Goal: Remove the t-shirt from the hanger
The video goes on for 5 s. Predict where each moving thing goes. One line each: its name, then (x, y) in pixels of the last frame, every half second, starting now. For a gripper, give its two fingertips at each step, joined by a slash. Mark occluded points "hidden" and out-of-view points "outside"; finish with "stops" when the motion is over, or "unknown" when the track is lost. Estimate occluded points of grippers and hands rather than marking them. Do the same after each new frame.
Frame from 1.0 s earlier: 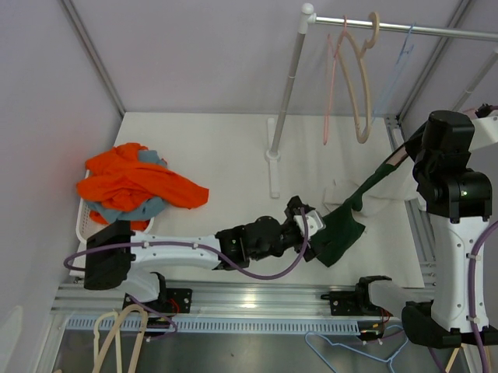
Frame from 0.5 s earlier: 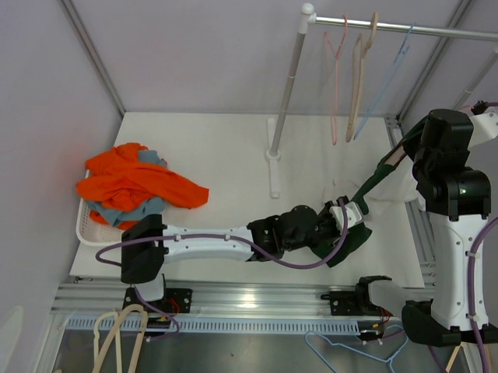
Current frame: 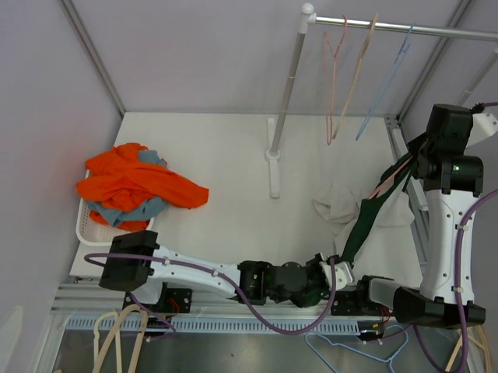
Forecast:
green and white t-shirt: (366, 216) (367, 207) (355, 203) (345, 206) (268, 180) (173, 156) (108, 155) (128, 191) (128, 191) (128, 195) (127, 197)
pink wire hanger: (412, 158) (409, 159) (417, 136) (432, 113) (431, 89) (431, 78) (430, 80) (425, 82) stops
robot's left gripper: (347, 267)/(347, 267) (355, 254)/(355, 254) (341, 212)/(341, 212) (309, 251)/(309, 251) (270, 163)/(270, 163) (85, 10)/(85, 10) (45, 89)/(45, 89) (124, 179)/(124, 179) (128, 200)/(128, 200) (98, 188)/(120, 167) (80, 168)/(107, 146)
robot's right gripper: (423, 146)/(423, 146) (412, 142)/(412, 142) (418, 118)/(418, 118) (440, 92)/(440, 92) (447, 50)/(447, 50) (448, 46)/(448, 46) (439, 56)/(439, 56) (433, 62)/(433, 62) (433, 60)/(434, 61) (429, 53)/(442, 57) (437, 45)/(475, 58)

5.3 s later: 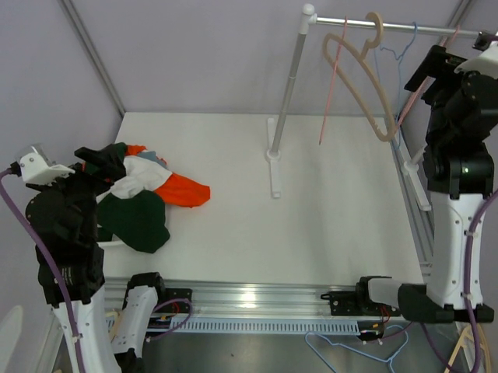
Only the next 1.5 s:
robot's left gripper: (81, 161)/(112, 144) (130, 168)/(159, 165) (172, 192)/(197, 197) (171, 189)/(197, 195)
robot's right gripper: (427, 62)/(471, 76) (360, 120)/(393, 125) (325, 164)/(353, 163) (324, 172)/(351, 171)

